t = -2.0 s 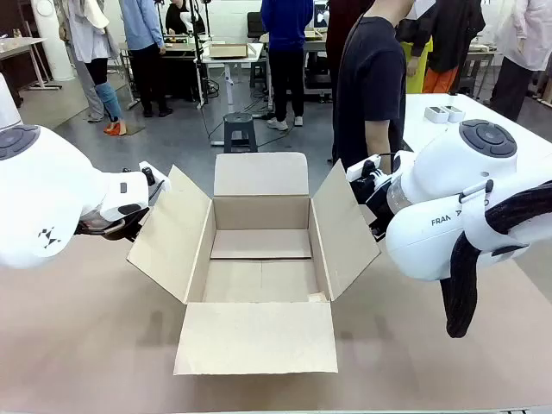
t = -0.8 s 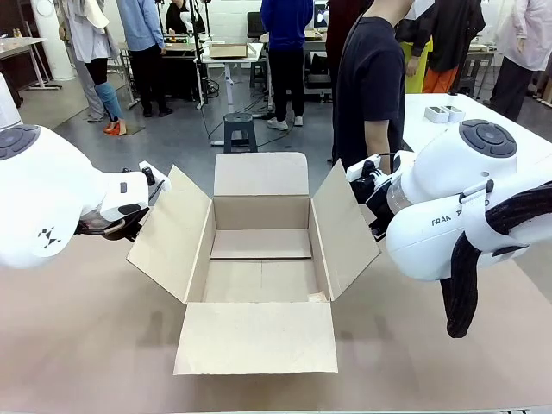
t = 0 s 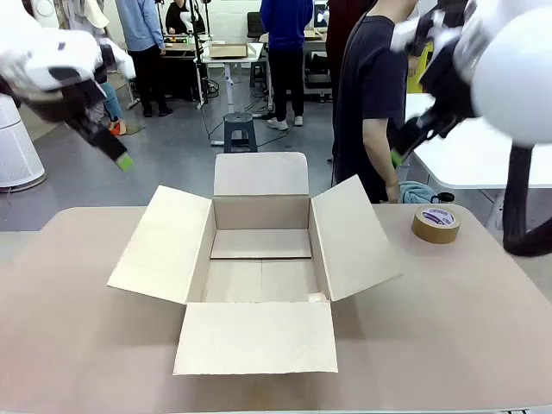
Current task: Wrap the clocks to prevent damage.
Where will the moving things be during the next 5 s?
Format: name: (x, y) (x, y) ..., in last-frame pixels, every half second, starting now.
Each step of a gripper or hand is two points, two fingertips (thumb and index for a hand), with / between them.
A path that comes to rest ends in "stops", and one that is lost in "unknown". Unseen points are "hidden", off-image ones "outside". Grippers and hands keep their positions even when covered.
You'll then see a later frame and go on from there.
hand on the left: (398, 204)/(393, 212) (427, 156)/(428, 162) (456, 108)/(463, 112) (462, 110)/(471, 115) (467, 113)/(478, 118) (482, 120)/(494, 125) (511, 132)/(522, 136) (540, 145)/(550, 148) (538, 158)/(539, 163) (514, 156)/(518, 161) (491, 154)/(497, 159)
robot's left gripper: (126, 164)/(100, 143) (124, 150)/(98, 128) (125, 140)/(106, 121) (104, 116)/(104, 97) (74, 113)/(72, 100) (77, 115)/(75, 104) (81, 119)/(81, 117) (73, 123)/(74, 121) (69, 122)/(69, 122) (77, 123)/(77, 123) (141, 152)/(141, 152)
robot's right gripper: (437, 134)/(396, 155) (445, 114)/(400, 136) (450, 100)/(408, 120) (455, 101)/(431, 118) (481, 100)/(458, 119) (473, 100)/(454, 117) (461, 111)/(459, 113) (464, 122)/(462, 124) (466, 124)/(465, 124) (455, 126)/(455, 126) (373, 159)/(373, 160)

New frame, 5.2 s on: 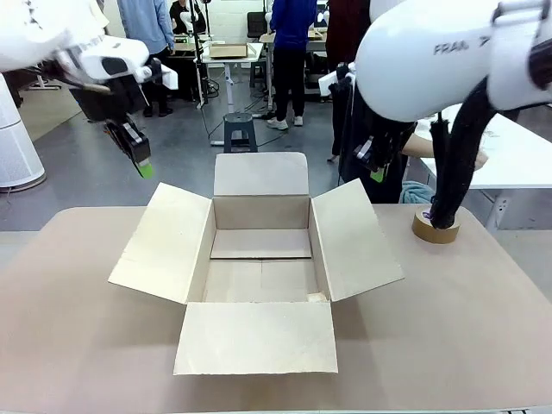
bubble wrap sheet: (470, 142) (470, 142) (470, 142) hidden hidden (470, 126) (471, 126) (472, 131) (465, 129) (459, 125) (459, 125)
hand on the left: (481, 154)/(488, 158) (500, 147)/(508, 151) (509, 147)/(518, 152) outside (514, 112)/(526, 113) (484, 121)/(497, 123) (469, 125)/(482, 129) (470, 126)/(481, 130) (472, 132)/(484, 136) (462, 137)/(474, 141) (457, 137)/(469, 141)
hand on the right: outside outside outside outside outside (434, 116)/(442, 118) (454, 114)/(464, 110) (466, 118)/(480, 118) (460, 126)/(473, 126) (446, 130)/(455, 126) (443, 130)/(454, 124)
robot's left gripper: (147, 170)/(147, 169) (149, 177)/(149, 176) (158, 176)/(157, 176) (181, 196)/(181, 196) (165, 229)/(165, 229) (161, 250)/(161, 250) (166, 263)/(165, 263) stops
robot's right gripper: (378, 174)/(377, 174) (374, 180)/(374, 181) (370, 190)/(370, 190) (356, 226)/(355, 226) (366, 243)/(366, 243) (369, 269)/(368, 270) (371, 280)/(370, 280) stops

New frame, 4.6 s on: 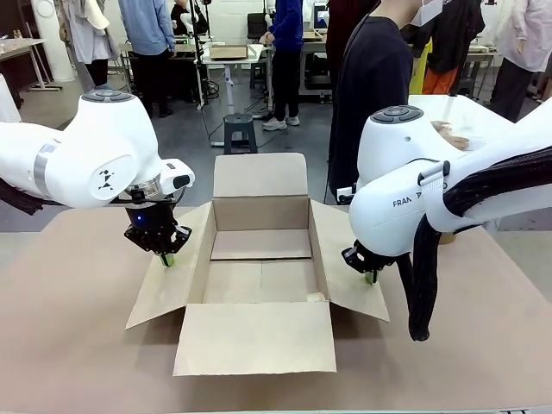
small white clock: hidden hidden hidden hidden hidden (342, 129) (315, 171) (271, 241) (260, 274) stops
small white clock: hidden hidden hidden hidden hidden (340, 122) (314, 159) (271, 221) (261, 248) stops
bubble wrap sheet: (458, 125) (459, 125) (457, 126) (452, 126) hidden (344, 118) (317, 159) (271, 227) (265, 253) stops
hand on the left: (458, 137)/(469, 141) (457, 137)/(469, 141) (460, 138)/(474, 143) (461, 139)/(474, 144) (403, 129)/(413, 135) (340, 116)/(342, 130) (297, 143)/(288, 166) (256, 196)/(236, 226) (210, 173)/(202, 190) outside outside
hand on the right: (442, 131)/(451, 126) (443, 129)/(455, 123) (446, 131)/(459, 126) (446, 132)/(459, 128) (396, 124)/(407, 125) outside outside (272, 207)/(301, 239) (314, 169)/(326, 187) (332, 178)/(334, 187) outside

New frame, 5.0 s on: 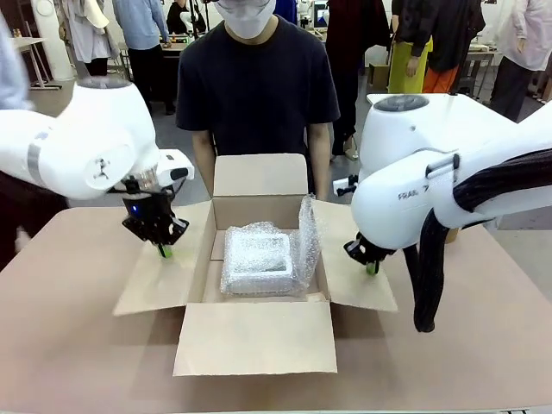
hand on the left: outside outside outside outside (256, 163)/(257, 173) (231, 213)/(219, 234) (202, 263)/(194, 292) (211, 251)/(207, 282) (222, 222)/(214, 249) outside outside
hand on the right: outside outside (308, 179)/(310, 190) (298, 160)/(304, 174) (277, 178)/(288, 194) (265, 197)/(279, 213) (264, 197)/(279, 214) (264, 203)/(284, 216) (260, 229)/(290, 248) (262, 234)/(291, 257) (263, 238)/(292, 262)
robot's left gripper: (167, 257)/(167, 257) (113, 192)/(112, 192) (89, 186)/(89, 186) (29, 213)/(30, 212) (12, 205)/(12, 205) stops
robot's right gripper: (371, 273)/(370, 273) (422, 207)/(422, 208) (451, 198)/(450, 198) (486, 228)/(486, 228) (508, 238)/(508, 238) stops

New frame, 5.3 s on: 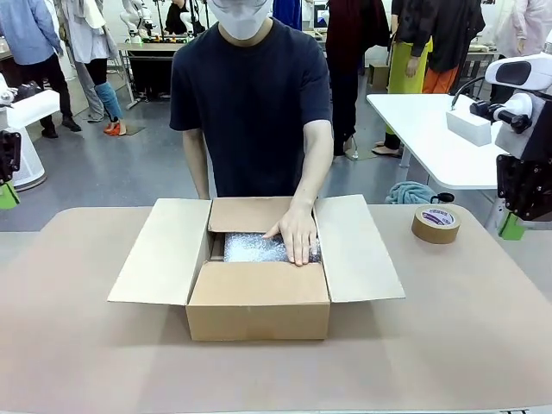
cardboard box: (259, 267) (259, 267) (259, 267) (259, 267) (259, 267) (259, 267) (259, 267) (261, 265) (263, 263) (266, 262) (274, 263)
robot's left gripper: (9, 207)/(10, 206) (49, 203)/(49, 203) (84, 256)/(84, 256) (83, 255)/(83, 255) (97, 247)/(97, 247) (123, 249)/(123, 249) (142, 248)/(142, 248) (149, 239)/(149, 239) (165, 230)/(165, 229) (186, 223)/(186, 223) (203, 225)/(203, 225)

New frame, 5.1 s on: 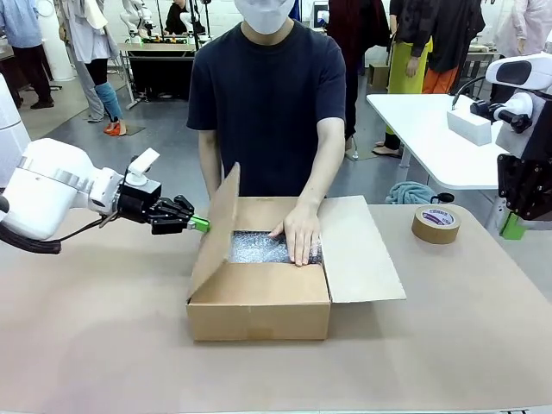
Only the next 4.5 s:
hand on the right: (269, 235)/(292, 261) (267, 235)/(291, 260) (275, 219)/(286, 237) outside outside outside outside outside outside outside
robot's left gripper: (207, 227)/(207, 226) (217, 237)/(217, 237) stops
robot's right gripper: (509, 236)/(509, 237) (509, 236)/(509, 237) (509, 236)/(509, 237) (509, 236)/(509, 237) (509, 236)/(509, 237) (479, 214)/(480, 214) (448, 209)/(448, 209) (446, 220)/(446, 220) (435, 233)/(435, 233) (413, 259)/(413, 259)

